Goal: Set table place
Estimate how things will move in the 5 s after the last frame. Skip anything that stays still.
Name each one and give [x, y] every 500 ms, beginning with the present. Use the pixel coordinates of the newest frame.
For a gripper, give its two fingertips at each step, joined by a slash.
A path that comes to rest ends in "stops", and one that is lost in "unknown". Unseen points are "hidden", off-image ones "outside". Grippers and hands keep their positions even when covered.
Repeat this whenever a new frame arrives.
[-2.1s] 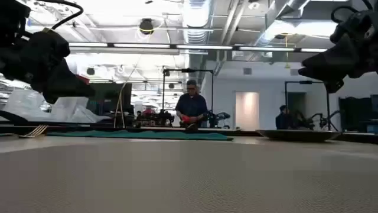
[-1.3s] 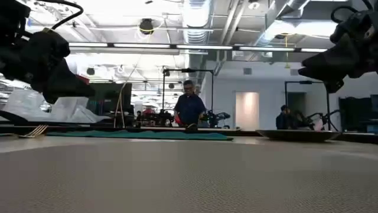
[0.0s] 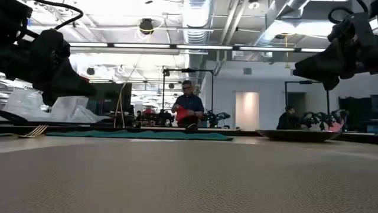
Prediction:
left gripper: [97, 93]/[94, 90] [97, 93]/[94, 90] [99, 92]/[97, 89] [121, 23]/[118, 21] [106, 19]/[103, 18] [94, 59]/[93, 57] [100, 88]/[100, 86] [105, 117]/[108, 115] [99, 120]/[112, 118] [94, 124]/[110, 121] [92, 126]/[109, 123]
right gripper: [292, 73]/[295, 65] [293, 75]/[295, 66] [291, 76]/[291, 69] [290, 34]/[291, 25] [294, 16]/[292, 9] [297, 21]/[292, 16] [297, 23]/[292, 19] [298, 25]/[292, 22] [296, 31]/[291, 28] stops

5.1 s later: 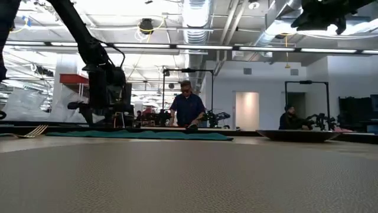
teal cloth napkin: [142, 135] [142, 135] [142, 135] [140, 134] [139, 132] [146, 128] [158, 126] [167, 126] [177, 126] [184, 128] [183, 131]
left gripper: [92, 126]/[109, 124] [92, 127]/[108, 125] [94, 130]/[109, 128] [105, 128]/[112, 127] [120, 122]/[123, 121] [143, 111]/[146, 110] [160, 104]/[163, 103] [173, 104]/[176, 103] [189, 106]/[192, 105] [202, 105]/[206, 102] [210, 99]/[216, 95]
right gripper: [296, 30]/[291, 26] [296, 31]/[290, 26] [297, 29]/[291, 25] [298, 28]/[292, 24] [299, 28]/[294, 24] [300, 30]/[294, 26] [301, 33]/[294, 29] [296, 36]/[294, 31] [294, 37]/[293, 31] stops

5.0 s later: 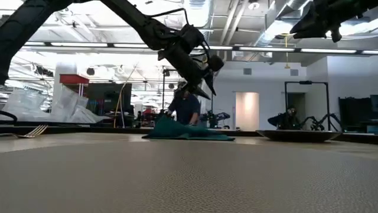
left gripper: [210, 99]/[216, 95] [192, 105]/[198, 101] [174, 110]/[181, 107] [159, 116]/[167, 113] [158, 121]/[166, 117] [157, 126]/[166, 122] [159, 128]/[167, 124] [163, 126]/[167, 123] [174, 122]/[177, 120] [190, 114]/[193, 113] [199, 109]/[202, 107]

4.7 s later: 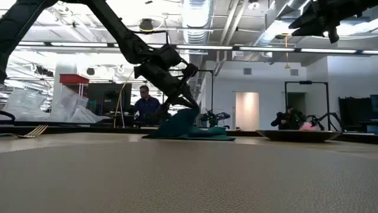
teal cloth napkin: [187, 128] [187, 130] [187, 132] [188, 134] [188, 134] [188, 134] [188, 134] [188, 134] [181, 134] [169, 124] [162, 99]
left gripper: [196, 110]/[199, 109] [201, 109]/[205, 105] [205, 107]/[210, 102] [210, 106]/[216, 98] [178, 117]/[187, 113] [152, 126]/[164, 125] [153, 133]/[164, 131] [159, 134]/[163, 133] [153, 132]/[156, 131] [150, 111]/[153, 110] [157, 74]/[160, 72]

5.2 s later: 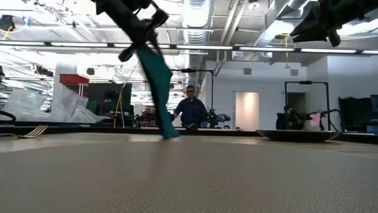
teal cloth napkin: [159, 88] [204, 109] [148, 118] [125, 124] [107, 122] [113, 123] [126, 125] [136, 127] [136, 130] stops
left gripper: [159, 59]/[163, 57] [185, 67]/[188, 66] [135, 93]/[138, 92] [106, 105]/[110, 105] [109, 100]/[112, 99] [123, 104]/[126, 102] [141, 109]/[144, 108] [153, 113]/[157, 111] [145, 104]/[151, 102] [137, 96]/[145, 93] [122, 100]/[132, 98]
right gripper: [292, 41]/[289, 35] [292, 43]/[289, 37] [284, 57]/[280, 53] [278, 68]/[275, 63] [278, 73]/[273, 69] [278, 74]/[273, 70] [278, 74]/[273, 70] [275, 74]/[271, 69] [265, 69]/[261, 63] [254, 64]/[251, 57] [205, 74]/[201, 65]

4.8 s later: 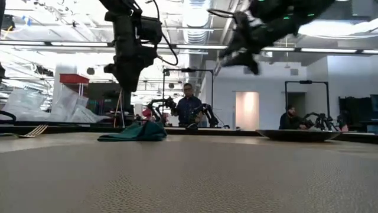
teal cloth napkin: [137, 133] [137, 133] [137, 133] [137, 133] [137, 133] [139, 133] [147, 133] [155, 133] [160, 133] stops
left gripper: [128, 93]/[135, 91] [115, 111]/[128, 109] [116, 112]/[132, 111] [121, 118]/[133, 116] [126, 124]/[134, 122] [131, 126]/[135, 125] [129, 118]/[132, 117] [127, 111]/[130, 109] [124, 101]/[127, 100] [118, 90]/[121, 88] [116, 83]/[118, 82]
right gripper: [222, 65]/[219, 56] [179, 88]/[175, 78] [180, 116]/[176, 106] [180, 119]/[174, 109] [180, 122]/[172, 111] [181, 124]/[172, 112] [186, 120]/[180, 107] [192, 116]/[188, 103] [192, 116]/[188, 104] [184, 122]/[176, 113] [179, 126]/[169, 119]

